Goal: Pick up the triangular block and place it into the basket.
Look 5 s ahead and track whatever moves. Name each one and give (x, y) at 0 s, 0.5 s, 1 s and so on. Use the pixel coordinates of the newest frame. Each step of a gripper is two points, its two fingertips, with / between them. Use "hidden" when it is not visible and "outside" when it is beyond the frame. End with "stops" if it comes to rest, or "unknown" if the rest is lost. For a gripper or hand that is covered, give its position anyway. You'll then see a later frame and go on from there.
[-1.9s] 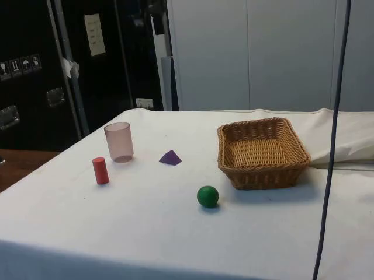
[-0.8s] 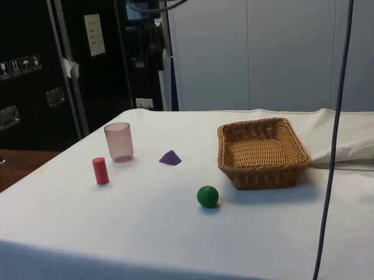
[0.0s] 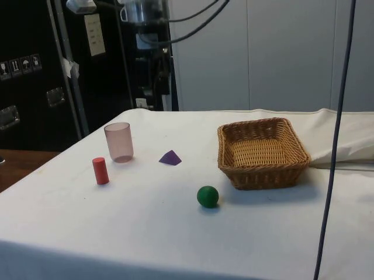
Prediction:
purple triangular block: (170, 158) (170, 158) (170, 158) (170, 158) (170, 158) (170, 158) (170, 158) (170, 158) (169, 156) (166, 146) (163, 134)
robot gripper: (152, 107)/(166, 93) (158, 117)/(171, 105) (163, 125)/(176, 113) (162, 133)/(176, 119) (162, 141)/(175, 126) (161, 148)/(175, 132) (163, 155)/(176, 139) (164, 160)/(175, 146) (164, 162)/(173, 150) (161, 152)/(169, 143) (158, 139)/(164, 132)

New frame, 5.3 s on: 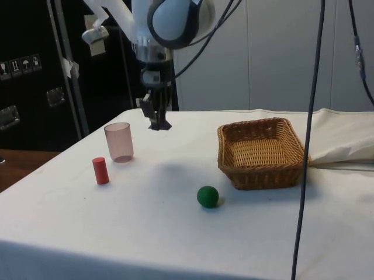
purple triangular block: (160, 124) (159, 116) (163, 112) (176, 105) (191, 102) (207, 104) (225, 108) (242, 113) (251, 128) (260, 143) (264, 150)
robot gripper: (155, 129)/(162, 123) (154, 121)/(161, 115) (159, 117)/(165, 110) (172, 109)/(177, 103) (187, 107)/(192, 101) (204, 108)/(208, 102) (223, 113)/(225, 107) (241, 117)/(242, 111) (250, 133)/(251, 126) (260, 149)/(259, 141) (264, 156)/(263, 148)

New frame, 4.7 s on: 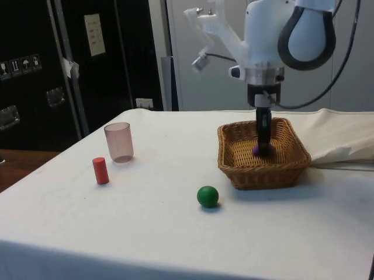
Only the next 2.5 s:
robot gripper: (264, 156)/(263, 147) (264, 157)/(263, 148) (264, 159)/(262, 145) (257, 149)/(257, 135) (246, 134)/(248, 121) (236, 123)/(239, 110)

